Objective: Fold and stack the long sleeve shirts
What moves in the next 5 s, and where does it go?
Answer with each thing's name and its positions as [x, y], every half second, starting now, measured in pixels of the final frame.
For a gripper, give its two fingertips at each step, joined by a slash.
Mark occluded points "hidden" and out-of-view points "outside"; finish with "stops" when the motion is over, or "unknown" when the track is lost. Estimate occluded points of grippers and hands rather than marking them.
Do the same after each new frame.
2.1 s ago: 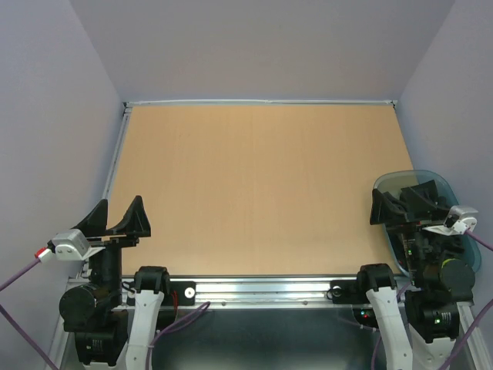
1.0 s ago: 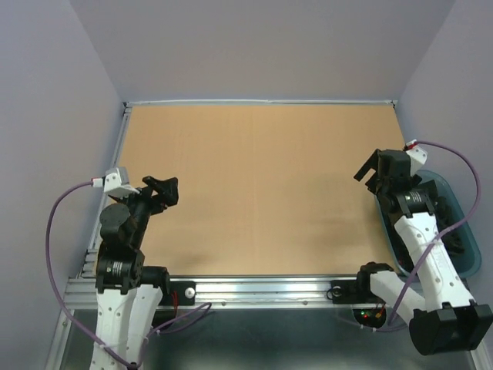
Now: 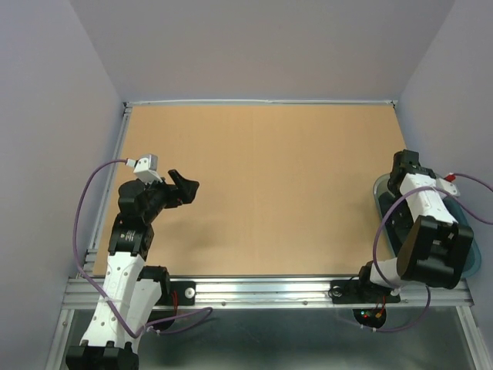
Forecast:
dark pinstriped long sleeve shirt: [425, 224] [420, 204] [406, 142] [299, 133] [247, 165] [242, 176] [242, 176] [242, 176] [248, 176] [261, 189] [262, 190]
robot's left gripper: [176, 185]/[197, 183] [178, 185]/[198, 183] [178, 184]/[198, 182] [178, 184]/[198, 182] [177, 184]/[198, 182] [181, 189]/[200, 185] [182, 191]/[201, 186] [182, 191]/[201, 186] [182, 191]/[201, 186] [183, 191]/[203, 187] [210, 200]/[229, 195]
robot's right gripper: [408, 204]/[417, 228] [419, 216]/[419, 216] [435, 115]/[435, 115] [283, 58]/[283, 58] [271, 151]/[299, 142] [277, 171]/[300, 167] [263, 174]/[285, 172] [222, 168]/[242, 163] [275, 166]/[275, 166] [297, 209]/[317, 211] [263, 183]/[283, 174]

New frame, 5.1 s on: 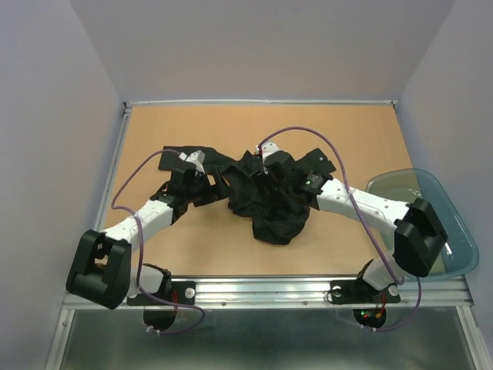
dark pinstriped long sleeve shirt: [262, 190] [262, 190] [262, 190] [258, 183] [217, 142] [212, 155] [231, 160] [245, 160] stops
robot's left gripper: [214, 197]/[232, 192] [231, 200]/[245, 197] [241, 198]/[241, 198] [216, 162]/[216, 162] [138, 75]/[138, 75] [127, 77]/[127, 77] [156, 86]/[159, 86] [165, 109]/[186, 102] [190, 187]/[205, 178] [187, 175]/[198, 165] [194, 168]/[198, 164]
robot's right gripper: [262, 191]/[280, 180] [262, 197]/[277, 183] [271, 190]/[275, 187] [300, 163]/[300, 163] [342, 99]/[342, 99] [337, 101]/[337, 101] [344, 127]/[352, 127] [312, 145]/[336, 143] [282, 192]/[301, 186] [287, 182]/[308, 178] [295, 177]/[317, 175]

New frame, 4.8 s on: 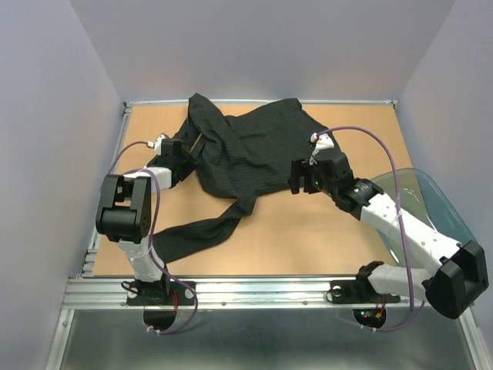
dark pinstriped long sleeve shirt: [245, 160] [245, 160] [243, 162] [236, 171] [230, 182] [229, 183] [229, 183] [234, 176] [236, 174] [236, 174] [228, 177]
robot's left gripper: [190, 170]/[198, 163] [198, 166]/[198, 166] [190, 173]/[190, 173] [173, 202]/[173, 202] [157, 206]/[157, 206] [140, 170]/[151, 159] [168, 177]/[178, 170] [170, 161]/[179, 154] [164, 155]/[175, 146] [173, 195]/[182, 187] [153, 195]/[163, 186]
robot's right gripper: [290, 180]/[311, 176] [306, 175]/[327, 178] [306, 169]/[324, 174] [305, 186]/[321, 193] [308, 196]/[324, 202] [294, 139]/[308, 142] [283, 143]/[295, 146] [312, 133]/[322, 139] [310, 129]/[323, 136] [302, 169]/[314, 177] [312, 161]/[329, 166]

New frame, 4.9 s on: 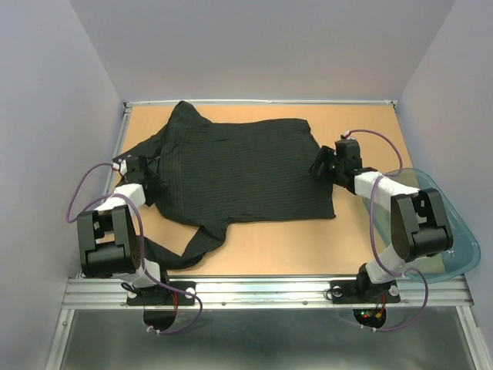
dark pinstriped long sleeve shirt: [228, 177] [228, 177] [228, 177] [226, 181] [223, 187] [221, 188] [220, 187] [222, 187] [234, 183] [244, 182] [245, 186]
robot's left gripper: [156, 197]/[165, 189] [174, 181]/[190, 175] [251, 182]/[266, 187] [271, 205]/[284, 214] [264, 211]/[277, 220] [257, 214]/[270, 224] [257, 217]/[271, 225] [256, 215]/[270, 222] [254, 224]/[268, 232] [255, 223]/[269, 230] [260, 227]/[272, 235]
robot's right gripper: [311, 169]/[327, 176] [306, 126]/[321, 125] [298, 128]/[312, 125] [293, 127]/[305, 124] [295, 142]/[307, 139] [304, 145]/[304, 145] [281, 127]/[281, 127] [278, 141]/[278, 141] [331, 128]/[331, 128] [339, 115]/[339, 115] [345, 141]/[369, 142]

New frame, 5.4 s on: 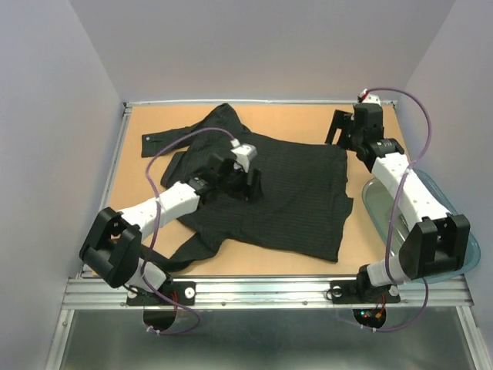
dark pinstriped long sleeve shirt: [246, 190] [246, 190] [235, 188] [223, 187] [223, 187] [223, 187] [225, 186] stops
robot's left gripper: [245, 189]/[262, 195] [190, 162]/[208, 155] [160, 170]/[174, 158] [148, 177]/[162, 164] [152, 176]/[166, 164] stops
robot's right gripper: [330, 135]/[354, 141] [317, 165]/[337, 172] [316, 166]/[333, 173] [324, 159]/[329, 162] [320, 162]/[327, 166] [318, 165]/[325, 169] [327, 163]/[327, 163] [337, 154]/[350, 159] [315, 162]/[327, 167] [334, 159]/[347, 167] [318, 162]/[330, 168]

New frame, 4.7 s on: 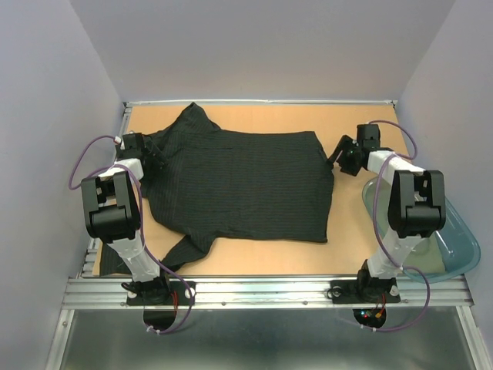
dark pinstriped long sleeve shirt: [227, 184] [227, 184] [227, 184] [227, 184] [229, 181] [230, 178] [231, 176] [232, 172] [236, 157] stops
robot's left gripper: [152, 176]/[166, 164] [152, 176]/[166, 164] [152, 176]/[166, 165] [152, 176]/[166, 165] [152, 176]/[166, 164] [157, 173]/[171, 161] [161, 194]/[177, 181] [165, 199]/[180, 186] [169, 170]/[184, 158] [167, 205]/[183, 193] [189, 209]/[208, 203]
robot's right gripper: [327, 162]/[339, 170] [314, 161]/[324, 166] [317, 144]/[323, 147] [311, 160]/[319, 162] [311, 162]/[318, 165] [319, 140]/[329, 144] [312, 179]/[325, 184] [311, 180]/[323, 185] [319, 160]/[332, 166] [318, 177]/[335, 184] [303, 185]/[319, 188]

